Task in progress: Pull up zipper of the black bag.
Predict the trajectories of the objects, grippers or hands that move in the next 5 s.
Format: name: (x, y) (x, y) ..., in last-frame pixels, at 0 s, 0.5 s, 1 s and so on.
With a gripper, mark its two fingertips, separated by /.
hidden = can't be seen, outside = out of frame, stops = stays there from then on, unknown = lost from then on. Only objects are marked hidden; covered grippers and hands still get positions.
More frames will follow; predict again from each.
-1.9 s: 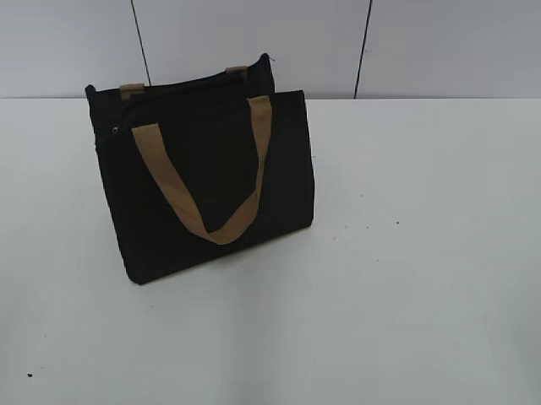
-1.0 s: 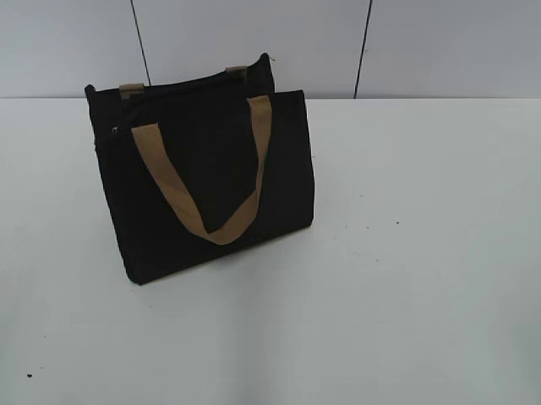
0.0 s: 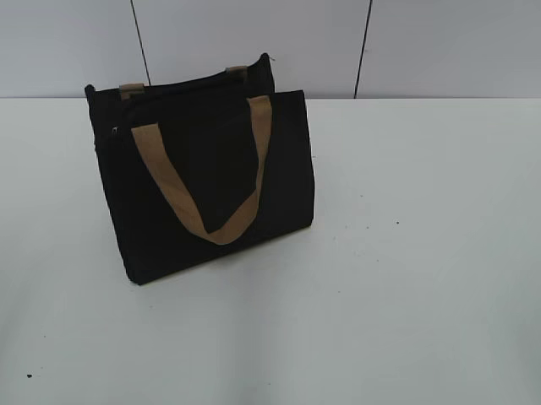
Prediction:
metal zipper pull: (115, 130) (115, 130) (115, 130) (115, 130) (115, 130) (115, 130) (115, 130) (111, 129) (90, 114) (81, 103) (80, 100)
robot's left gripper: outside outside (46, 169)/(73, 182) (89, 197)/(104, 220) (102, 182)/(115, 205) (129, 182)/(141, 205) (130, 187)/(137, 202) (138, 190)/(138, 192) (117, 160)/(118, 161) (112, 142)/(113, 143) (110, 137)/(112, 138)
robot's right gripper: outside outside outside outside outside outside outside outside outside (392, 19)/outside (152, 17)/outside

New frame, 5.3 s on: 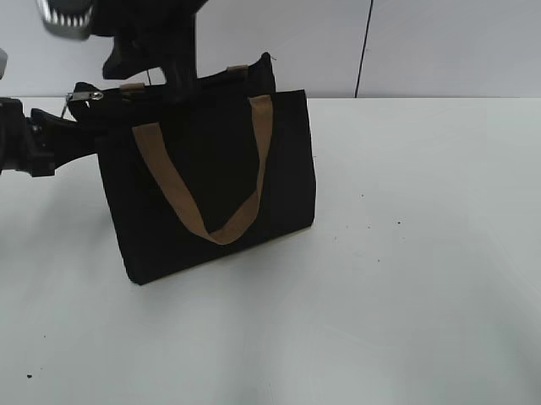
metal zipper pull: (80, 100) (80, 100) (80, 100) (80, 100) (75, 101) (67, 100) (71, 90) (90, 83) (116, 76) (145, 70) (193, 64)
robot's left gripper: (112, 137)/(113, 138) (112, 138)/(113, 139) (113, 139)/(113, 139) (113, 139)/(113, 139) (110, 139)/(111, 140) (111, 139)/(112, 140) (109, 135)/(110, 136) (108, 142)/(109, 142) (108, 149)/(109, 149) (95, 172)/(96, 172) (74, 174)/(75, 174)
robot's right gripper: (106, 74)/(92, 37) (68, 111)/(51, 77) (67, 118)/(51, 85) (68, 125)/(53, 94) (67, 124)/(57, 104) (58, 103)/(58, 101) (63, 90)/(63, 89) (91, 73)/(92, 73) (115, 66)/(116, 65) (127, 40)/(128, 40) (197, 39)/(197, 39)

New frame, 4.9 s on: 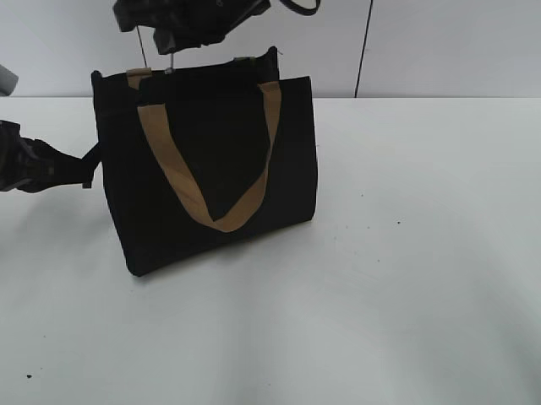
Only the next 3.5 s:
black bag with tan handles: (205, 161) (216, 161) (217, 166) stops
metal zipper pull: (171, 66) (258, 60) (265, 79) (268, 87) stops
robot's left gripper: (86, 175)/(87, 175) (67, 174)/(68, 175) (35, 144)/(65, 149) outside outside outside stops
robot's right gripper: (173, 38)/(173, 38) (263, 42)/(263, 42) (238, 24)/(280, 2) (362, 27)/outside outside (498, 134)/outside outside outside

